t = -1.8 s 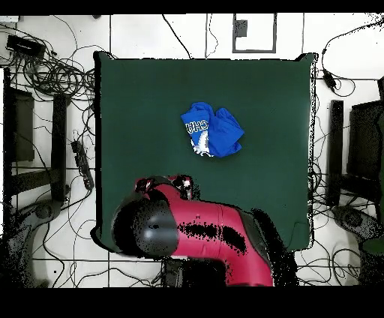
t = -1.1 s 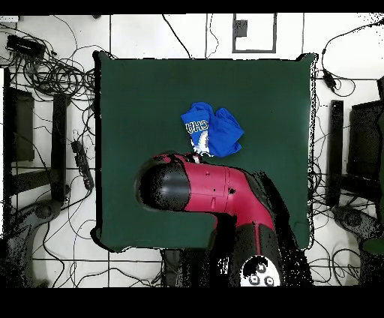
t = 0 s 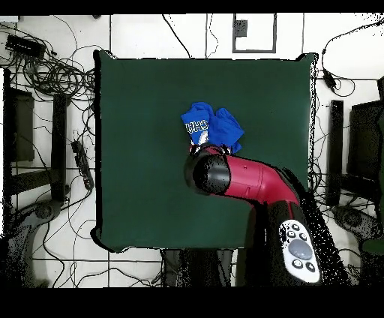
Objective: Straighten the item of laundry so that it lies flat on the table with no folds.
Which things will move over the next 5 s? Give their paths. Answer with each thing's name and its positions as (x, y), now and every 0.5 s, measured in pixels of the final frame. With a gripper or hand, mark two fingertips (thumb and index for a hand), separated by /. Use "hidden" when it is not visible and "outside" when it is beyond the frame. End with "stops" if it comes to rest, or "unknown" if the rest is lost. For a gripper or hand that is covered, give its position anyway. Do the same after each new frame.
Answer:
blue printed T-shirt: (213, 130) (213, 130) (213, 130) (213, 130) (213, 130) (212, 130) (210, 129) (208, 129) (207, 129) (203, 131) (187, 134)
gripper: (206, 147)/(219, 148) (217, 144)/(229, 145) (215, 139)/(228, 139) (209, 124)/(222, 123) (212, 126)/(224, 125) (207, 137)/(219, 136) (201, 135)/(212, 135) (192, 134)/(204, 134) (188, 134)/(200, 134) (178, 136)/(189, 137) (157, 140)/(168, 143)

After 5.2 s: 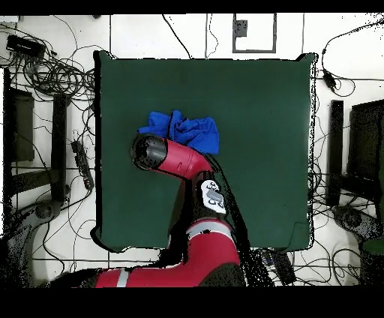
blue printed T-shirt: (179, 136) (175, 139) (175, 139) (177, 139) (181, 132) (187, 122) (182, 121) (166, 125) (151, 128) (149, 132) (154, 131)
gripper: (145, 145)/(156, 148) (142, 153)/(152, 157) (148, 151)/(159, 155) (165, 146)/(176, 150) (192, 119)/(202, 124) (200, 108)/(211, 112) (189, 104)/(199, 109) (161, 107)/(172, 112) (136, 109)/(147, 114) (139, 121)/(150, 125) (164, 122)/(164, 122)

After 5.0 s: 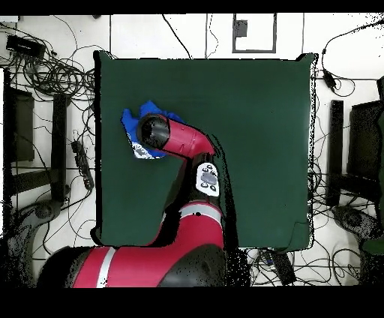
blue printed T-shirt: (154, 131) (162, 133) (198, 135) (223, 135) (227, 140) (227, 149) (221, 152) (203, 150) (210, 144) (234, 138) (256, 135)
gripper: (164, 122)/(164, 122) (177, 126)/(177, 126) (219, 130)/(219, 130) (242, 128)/(242, 128) (246, 136)/(246, 136) (248, 146)/(248, 146) (220, 149)/(220, 149) (194, 142)/(194, 142) (222, 134)/(222, 134) (261, 127)/(261, 128) (286, 128)/(286, 128)

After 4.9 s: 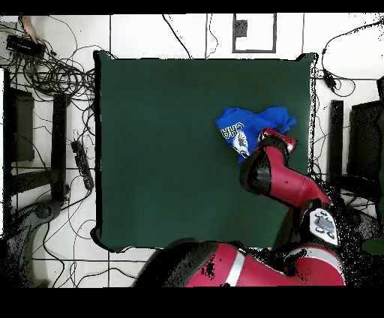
blue printed T-shirt: (255, 136) (264, 134) (260, 134) (252, 132) stops
human hand: (28, 37)/(36, 42) (30, 35)/(40, 40) outside outside (23, 29)/(29, 33) (24, 34)/(29, 37) (22, 34)/(29, 38) (23, 34)/(30, 39) (26, 38)/(32, 43) (28, 48)/(31, 54) (27, 48)/(31, 54)
gripper: (287, 129)/(287, 129) (284, 142)/(292, 147) (278, 138)/(288, 144) (264, 131)/(275, 136) (261, 123)/(273, 127) (266, 110)/(278, 115) (262, 95)/(274, 101) (252, 90)/(264, 96) (247, 93)/(258, 99) (245, 108)/(255, 113) (245, 112)/(255, 117)

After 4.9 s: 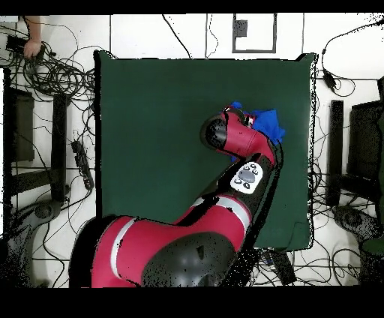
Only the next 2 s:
blue printed T-shirt: (252, 133) (253, 134) (255, 136) (257, 137) (259, 139)
human hand: (25, 53)/(28, 59) (33, 38)/(36, 42) outside outside outside
gripper: (244, 109)/(254, 114) (248, 113)/(259, 118) (256, 115)/(266, 120) (253, 122)/(263, 127) (260, 125)/(270, 130)

